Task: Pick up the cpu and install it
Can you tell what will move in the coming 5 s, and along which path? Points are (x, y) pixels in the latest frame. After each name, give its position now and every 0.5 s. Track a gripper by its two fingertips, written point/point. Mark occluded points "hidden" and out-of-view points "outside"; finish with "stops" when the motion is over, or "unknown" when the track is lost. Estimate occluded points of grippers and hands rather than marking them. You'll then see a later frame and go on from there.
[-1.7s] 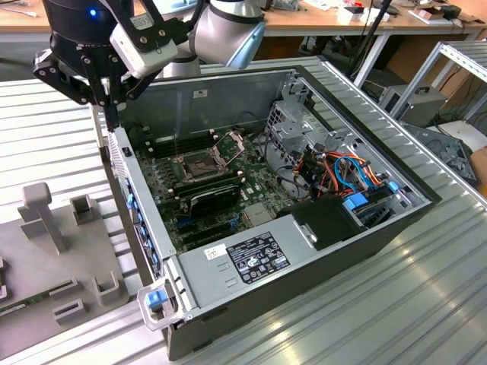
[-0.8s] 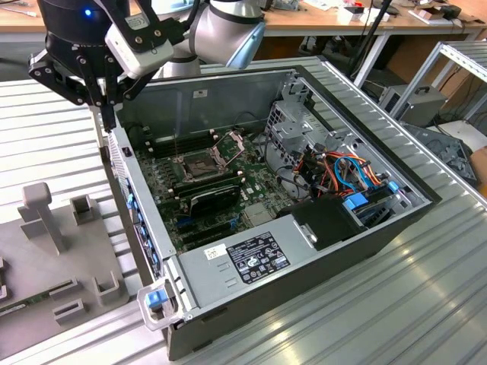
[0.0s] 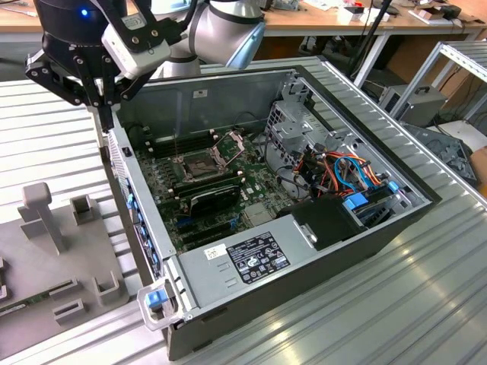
gripper: (108, 127)/(107, 127) (106, 127)/(106, 127) (105, 127)/(104, 127) (104, 127)/(103, 127) (102, 128)/(102, 128) (100, 128)/(100, 128) (99, 128)/(98, 128) (97, 129)/(96, 129) (95, 129)/(95, 129) (89, 130)/(88, 130) (83, 131)/(83, 131)

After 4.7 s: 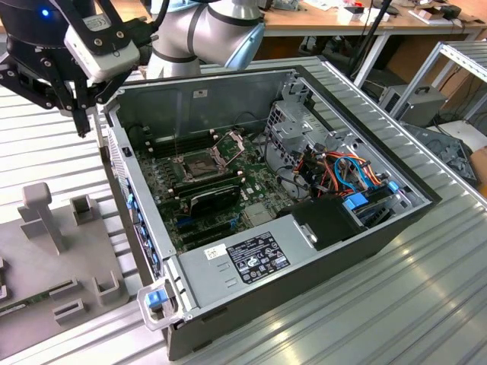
gripper: (85, 131)/(84, 131) (83, 131)/(82, 131) (81, 132)/(81, 132) (79, 132)/(79, 132) (77, 133)/(76, 133) (75, 133)/(75, 133) (74, 133)/(73, 133) (73, 133)/(72, 133) (71, 134)/(71, 134) stops

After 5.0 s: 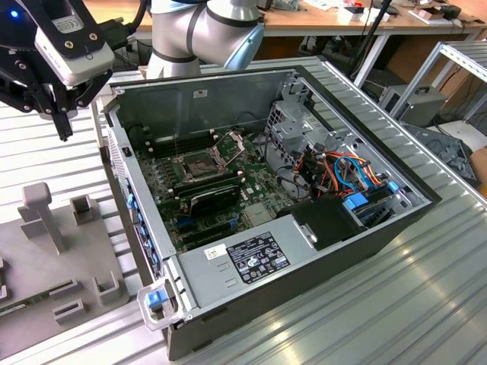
gripper: (68, 134)/(67, 134) (65, 135)/(64, 135) (62, 135)/(62, 135) (60, 136)/(59, 136) (57, 137)/(56, 137) (55, 137)/(54, 137) (53, 137)/(52, 137) (50, 138)/(49, 138) (48, 138)/(47, 138) (45, 139)/(45, 139) (43, 139)/(43, 139)

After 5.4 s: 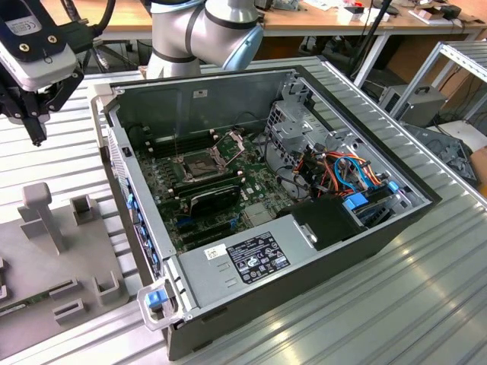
gripper: (41, 140)/(40, 140) (38, 140)/(37, 140) (36, 141)/(35, 141) (32, 141)/(32, 141) (28, 142)/(28, 142) (26, 143)/(25, 143) (21, 143)/(21, 143) (19, 144)/(19, 144) (17, 144)/(16, 144) (15, 145)/(14, 145) (12, 145)/(12, 145)

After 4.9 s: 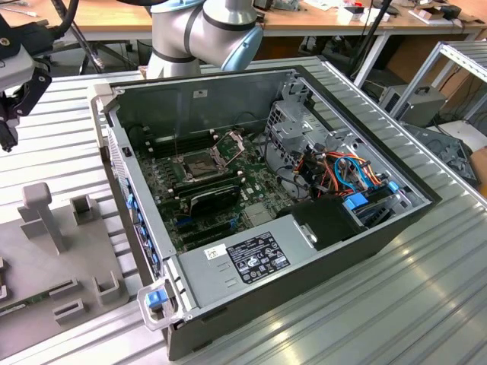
gripper: (13, 145)/(12, 145) (10, 146)/(9, 146) (8, 146)/(7, 146) (5, 147)/(4, 147) (3, 147)/(2, 147) outside outside outside outside outside outside

